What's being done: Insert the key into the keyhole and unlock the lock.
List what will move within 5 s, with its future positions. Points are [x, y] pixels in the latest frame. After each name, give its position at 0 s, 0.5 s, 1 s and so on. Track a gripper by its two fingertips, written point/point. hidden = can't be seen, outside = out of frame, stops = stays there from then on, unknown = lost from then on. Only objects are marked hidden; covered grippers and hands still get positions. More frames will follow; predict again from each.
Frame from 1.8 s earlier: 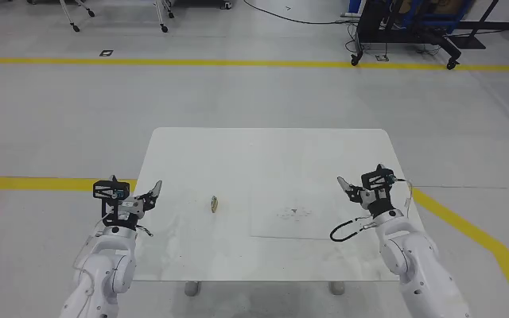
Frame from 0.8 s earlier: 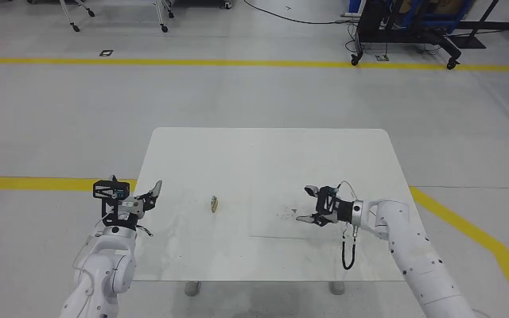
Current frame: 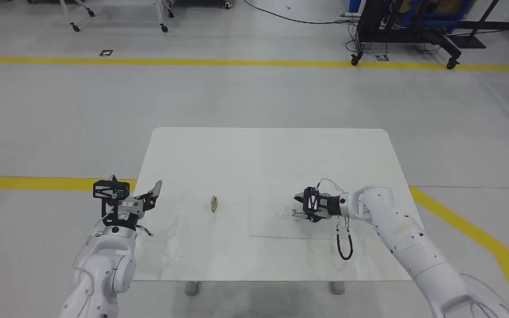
small silver key: [294, 211] [292, 213] [295, 200] [297, 188] [305, 173] [313, 159] [315, 156] [315, 156] [309, 152] [301, 147] [291, 144]
robot's left gripper: [114, 177]/[166, 183] [114, 177]/[166, 183] [114, 177]/[166, 183] [114, 177]/[166, 183] [114, 177]/[166, 183] [114, 177]/[166, 183] [160, 175]/[186, 170] [208, 168]/[216, 160] [210, 170]/[216, 161] [218, 172]/[221, 170] [229, 177]/[232, 179]
robot's right gripper: [294, 217]/[296, 197] [289, 212]/[289, 211] [292, 208]/[292, 207] [295, 186]/[295, 186] [316, 149]/[316, 149] [316, 149]/[316, 148] [316, 149]/[316, 148] [316, 149]/[316, 148] [313, 151]/[314, 151] [305, 141]/[305, 140] [295, 134]/[295, 134]

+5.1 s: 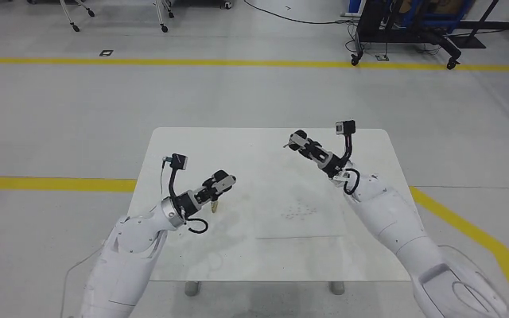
small silver key: [288, 144] [269, 158] [257, 169] [249, 176] [247, 179] [246, 178] [244, 173] [247, 178] [253, 191] [258, 204] [262, 214]
robot's left gripper: [230, 178]/[233, 180] [238, 180]/[243, 184] [247, 183]/[251, 185] [246, 181]/[250, 181] [247, 181]/[249, 181] [247, 181]/[247, 181] [242, 177]/[243, 177] [247, 184]/[248, 184] [260, 212]/[260, 212] [260, 214]/[260, 215] [261, 216]/[262, 217]
robot's right gripper: [291, 135]/[291, 135] [271, 148]/[271, 148] [252, 162]/[252, 162] [246, 169]/[246, 169] [245, 170]/[245, 170] [246, 169]/[245, 170] [257, 164]/[246, 177] [262, 172]/[264, 172] [265, 203]/[268, 193] [264, 210]/[265, 205] [264, 213]/[264, 213]

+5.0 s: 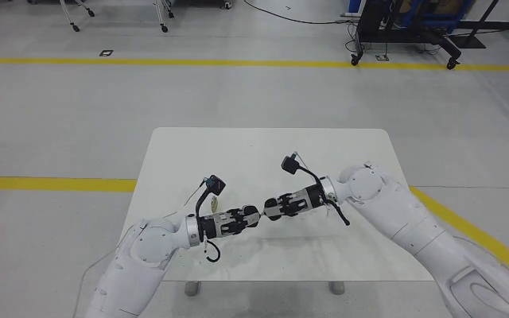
small silver key: [262, 214] [270, 205] [273, 201] [273, 201] [273, 201] [273, 201] [273, 201] [273, 201] [273, 201] [273, 201] [267, 198]
brass padlock: [214, 204] [214, 204] hidden [214, 204] [214, 204] [214, 204] [214, 204] [215, 204] [215, 204] [216, 201] [225, 195]
robot's left gripper: [261, 216]/[262, 217] [254, 208]/[264, 218] [239, 190]/[258, 213] [200, 189]/[228, 212] [210, 194]/[228, 208] [216, 197]/[217, 197] [216, 198]/[217, 199] [217, 199]/[217, 200] [214, 200]/[218, 203] [216, 199]/[216, 199] [217, 193]/[217, 193]
robot's right gripper: [264, 213]/[264, 213] [270, 208]/[270, 208] [275, 201]/[275, 201] stops

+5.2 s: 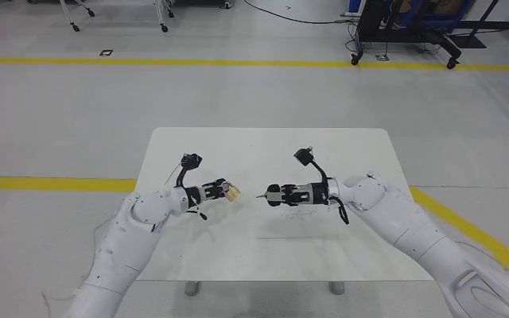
small silver key: [262, 196] [260, 189] [261, 184] [262, 181] [267, 167] [258, 164] [258, 162] [256, 163] stops
brass padlock: [231, 192] [238, 176] [245, 172] [251, 169] [246, 157] stops
robot's left gripper: [230, 186]/[231, 186] [238, 171]/[238, 171] [247, 169]/[247, 168] [253, 164]/[253, 164] [247, 153]/[247, 153] stops
robot's right gripper: [265, 196]/[265, 196] [263, 190]/[263, 189] [263, 184]/[263, 184] [265, 181]/[265, 181] [270, 168]/[270, 169] [260, 166]/[260, 166] [263, 161]/[263, 161] [258, 165]/[258, 165] stops

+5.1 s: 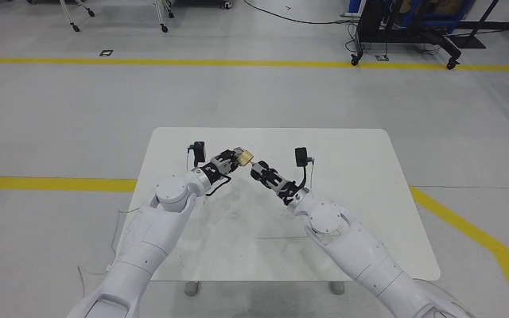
small silver key: [253, 164] [253, 164] [254, 163] [255, 161] [256, 161] [258, 163] [259, 164] [261, 165] [263, 166] [263, 166] [266, 175]
brass padlock: [243, 156] [247, 158] [247, 157] [247, 155] [248, 155] [250, 156] [252, 158] [254, 159] [256, 159] [256, 158] [259, 166]
robot's left gripper: [246, 150]/[246, 150] [252, 154]/[252, 154] [249, 153]/[249, 152] [248, 149]/[248, 149] [249, 149]/[249, 149] [250, 150]/[250, 150] [254, 151]/[254, 151] [256, 153]/[256, 152] [257, 152]/[257, 152] [254, 151]/[254, 151] [252, 150]/[252, 150]
robot's right gripper: [253, 165]/[253, 165] [251, 165]/[251, 165] [251, 158]/[259, 168] [265, 154]/[260, 173] [258, 161]/[257, 166] [257, 164]/[257, 165] [258, 162]/[258, 162] [260, 165]/[260, 165] [265, 165]/[264, 165] [265, 164]/[264, 166] [284, 152]/[271, 171]

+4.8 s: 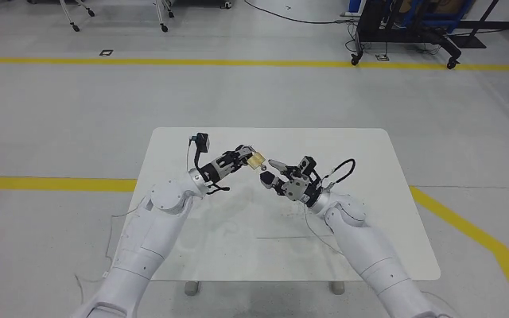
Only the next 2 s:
small silver key: [262, 166] [272, 188] [272, 207] [267, 205] [267, 205]
brass padlock: [254, 157] [266, 178] [269, 197] stops
robot's left gripper: [252, 149]/[252, 149] [266, 170]/[266, 169] [265, 195]/[273, 194] [256, 183]/[279, 179] [210, 140]/[232, 138]
robot's right gripper: [271, 158]/[261, 175] [344, 130]/[316, 154] [343, 131]/[315, 155] [343, 131]/[315, 155] [402, 114]/[363, 131]

